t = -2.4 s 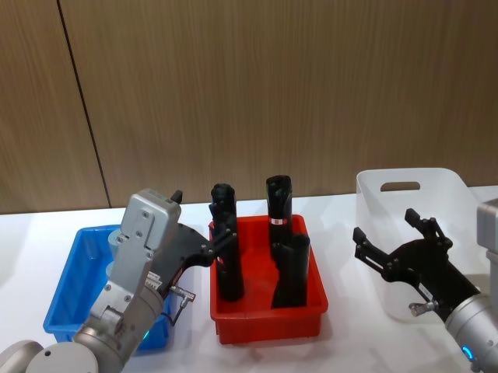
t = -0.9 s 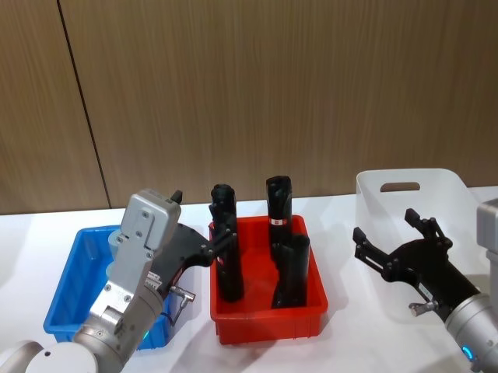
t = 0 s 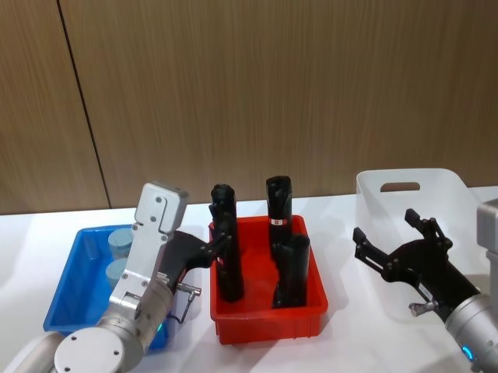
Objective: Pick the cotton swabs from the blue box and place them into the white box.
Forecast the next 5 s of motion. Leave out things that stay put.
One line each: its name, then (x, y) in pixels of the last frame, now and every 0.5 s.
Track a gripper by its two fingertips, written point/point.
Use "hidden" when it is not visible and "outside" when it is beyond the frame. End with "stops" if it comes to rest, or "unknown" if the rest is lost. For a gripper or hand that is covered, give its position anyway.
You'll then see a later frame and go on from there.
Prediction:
cotton swab jar with blue lid: (124, 284) hidden (124, 284) (124, 284) (124, 284) (124, 284) (125, 284) (126, 284) (127, 284) (129, 273) (132, 262)
robot's left gripper: (173, 213)/(223, 229) (144, 229)/(194, 237) (112, 255)/(164, 256) (92, 280)/(143, 277) (87, 283)/(137, 279) (84, 276)/(133, 273) (86, 276)/(133, 274) (94, 276)/(139, 275) (103, 276)/(145, 276) (111, 273)/(140, 273) (115, 253)/(145, 256)

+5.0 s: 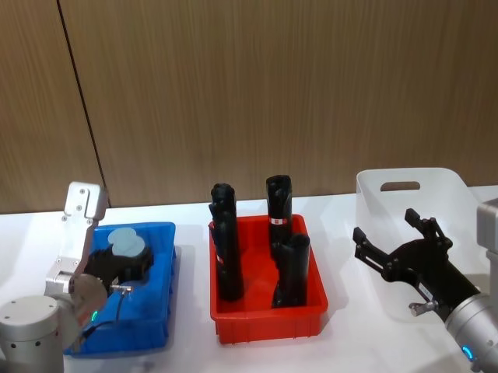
cotton swab jar with blue lid: (132, 262) (160, 244) (195, 239) (232, 248) (265, 263) (275, 271) stops
robot's left gripper: (115, 253)/(145, 256) (141, 229)/(171, 238) (179, 223)/(207, 236) (219, 229)/(244, 246) (258, 243)/(278, 265) (268, 249)/(285, 273) stops
robot's right gripper: (358, 230)/(408, 211) (358, 229)/(408, 211) (358, 230)/(408, 211) (358, 230)/(408, 211) (358, 230)/(408, 211) (358, 229)/(408, 211) (357, 230)/(407, 211) (342, 229)/(390, 204) (318, 238)/(360, 205) (300, 267)/(333, 224) (293, 297)/(316, 247)

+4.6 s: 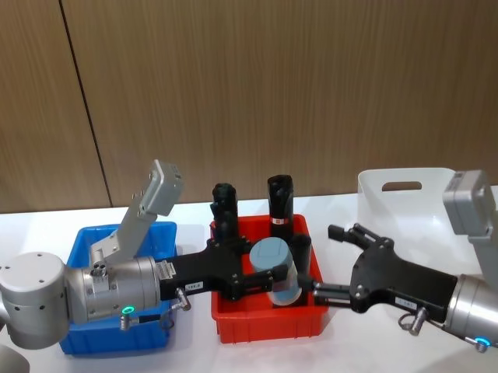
cotton swab jar with blue lid: (275, 271) (275, 271) (275, 271) (275, 271) (276, 271) (276, 271) (275, 271) (277, 272) (282, 275) (301, 267) (352, 231)
robot's right gripper: (298, 276)/(328, 230) (291, 299)/(313, 249) (285, 296)/(307, 248) (284, 297)/(306, 252) (279, 300)/(301, 256) (270, 297)/(293, 254) (264, 296)/(287, 253) (263, 289)/(281, 258) (265, 287)/(281, 260) (280, 280)/(296, 255) (335, 237)/(354, 215)

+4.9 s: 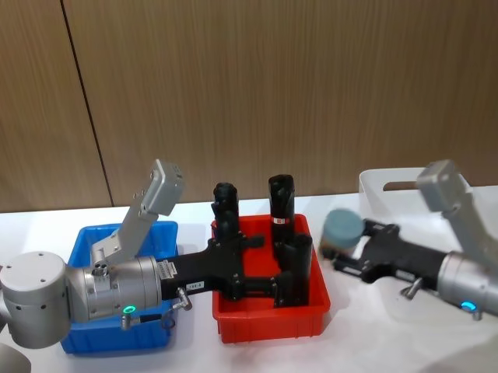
cotton swab jar with blue lid: (341, 239) (398, 199) (423, 194) (407, 232) (398, 249) stops
robot's left gripper: (261, 243)/(286, 279) (261, 243)/(286, 279) (261, 243)/(286, 279) (261, 243)/(286, 279) (259, 242)/(285, 279) (249, 234)/(280, 269) (235, 225)/(272, 258) (219, 215)/(260, 245) (200, 206)/(246, 233) (181, 199)/(232, 222) (180, 198)/(230, 221)
robot's right gripper: (322, 247)/(340, 225) (378, 206)/(399, 187) (406, 198)/(429, 181) (405, 209)/(440, 183) (403, 211)/(438, 185) (380, 220)/(419, 195) (364, 226)/(407, 203) (357, 229)/(406, 209) stops

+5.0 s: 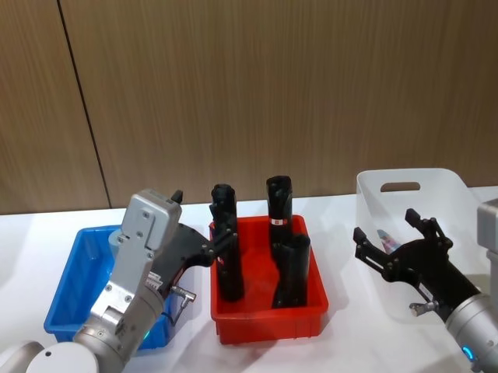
black garbage bag roll: (292, 271) (292, 271) (292, 271) (292, 271) (292, 271) (292, 271) (292, 271) (292, 271) (292, 269) (286, 256) (303, 213)
robot's right gripper: (358, 230)/(408, 211) (344, 235)/(392, 214) (315, 251)/(357, 226) (295, 260)/(332, 236) (288, 264)/(323, 242) (290, 266)/(324, 245) (283, 265)/(317, 244) (276, 260)/(308, 240) (278, 250)/(297, 239) (277, 229)/(293, 220) (298, 185)/(313, 177)

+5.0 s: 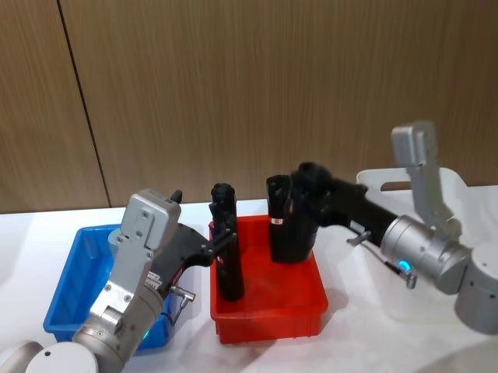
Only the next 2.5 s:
black garbage bag roll: (303, 213) (348, 173) (397, 166) (411, 203) (426, 241) (437, 270)
robot's right gripper: (298, 185)/(313, 177) (343, 147)/(359, 140) (389, 139)/(406, 132) (412, 153)/(428, 147) (410, 168)/(444, 158) (408, 173)/(450, 160)

